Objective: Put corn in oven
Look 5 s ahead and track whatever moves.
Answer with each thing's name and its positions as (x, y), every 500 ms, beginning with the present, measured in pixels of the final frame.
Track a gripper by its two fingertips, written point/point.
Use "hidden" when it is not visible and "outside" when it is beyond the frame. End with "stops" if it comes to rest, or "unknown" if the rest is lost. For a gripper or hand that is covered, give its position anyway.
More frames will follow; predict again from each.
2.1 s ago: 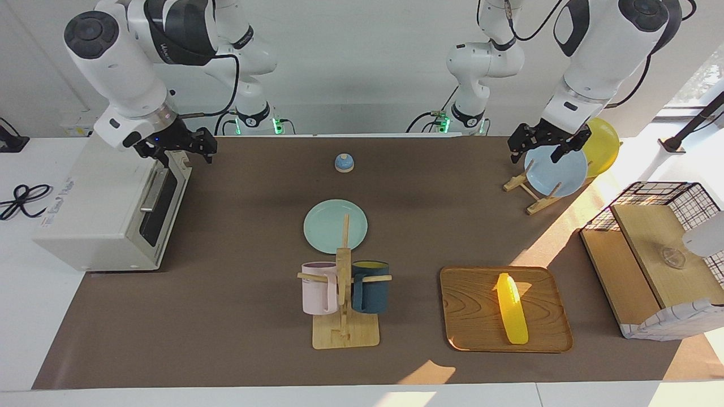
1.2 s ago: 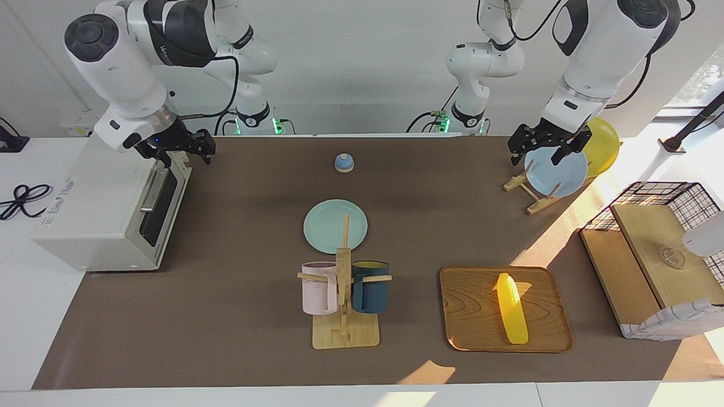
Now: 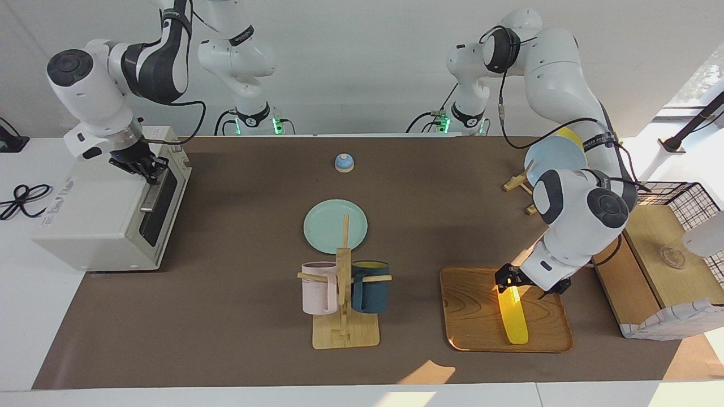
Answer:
yellow corn cob: (512, 309) (512, 309) (513, 309) (514, 308) (511, 265) (477, 237) (405, 215) (348, 213) (339, 219) stops
oven door with glass window: (161, 208) (164, 208) (179, 209) (190, 214) (197, 221) stops
robot's left gripper: (504, 291)/(540, 295) (505, 303)/(540, 309) (502, 308)/(534, 314) (505, 308)/(526, 312) (506, 268)/(528, 272) (444, 228)/(465, 230) (369, 211)/(388, 212) (330, 215)/(348, 217) (327, 220)/(352, 222) (396, 214)/(428, 214) (484, 211)/(519, 211)
robot's right gripper: (152, 181)/(152, 181) (160, 182)/(160, 182) (204, 206)/(204, 206) (224, 223)/(224, 223) (239, 233)/(239, 233) (256, 230)/(257, 230) (256, 234)/(256, 234) (256, 234)/(256, 234) (256, 234)/(257, 234) (281, 227)/(292, 228) (370, 230)/(382, 231)

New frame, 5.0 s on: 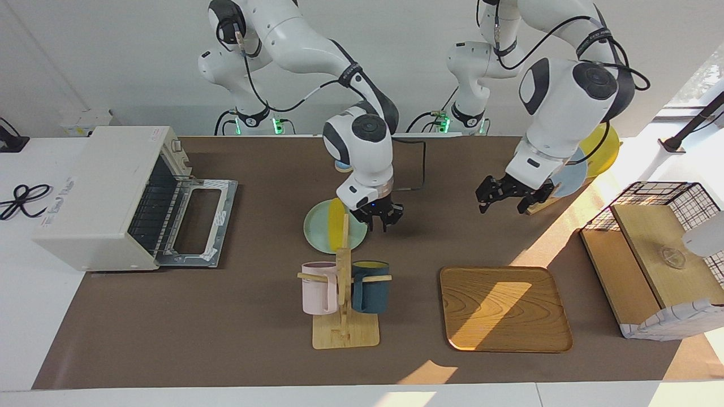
yellow corn cob: (336, 223) (335, 224) (333, 224) (320, 223) (257, 222) (199, 211) (150, 206) (153, 203) (164, 201) stops
light green plate: (336, 226) (334, 226) (332, 226) (319, 225) (266, 223) (208, 216) (156, 209) stops
robot's left gripper: (486, 210)/(521, 210) (515, 174)/(551, 173) (506, 170)/(543, 170) (509, 168)/(546, 169) (509, 168)/(546, 168) (510, 167)/(547, 167) (510, 167)/(547, 167) (512, 166)/(549, 166) stops
robot's right gripper: (372, 231)/(383, 232) (365, 233)/(381, 235) (359, 231)/(374, 232) (349, 224)/(350, 224) (274, 223)/(275, 223) (221, 204)/(222, 204) (189, 205)/(189, 205) (183, 204)/(191, 205) (186, 206)/(199, 206) (231, 223)/(231, 223) (233, 222)/(233, 222)

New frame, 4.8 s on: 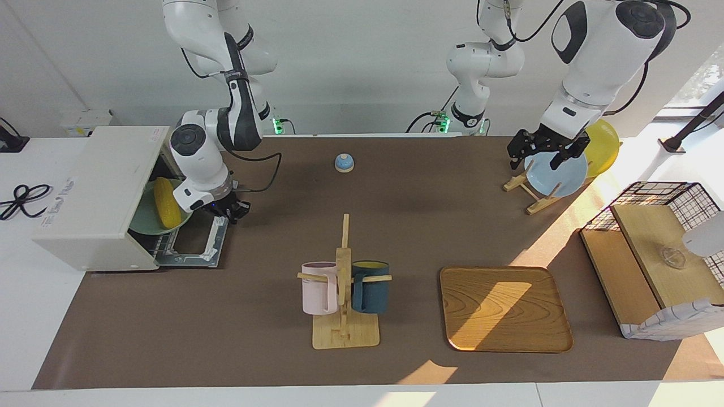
oven door with glass window: (198, 223) (198, 223) (196, 221) (174, 213) (161, 208) stops
robot's right gripper: (233, 222)/(234, 222) (231, 223)/(231, 223) (230, 222)/(230, 222) (188, 197)/(188, 197) (157, 175)/(157, 175) (179, 175)/(192, 175) (161, 170)/(201, 169) (170, 170)/(210, 168) (170, 167)/(210, 164) (161, 166)/(202, 165) (157, 167)/(198, 165)

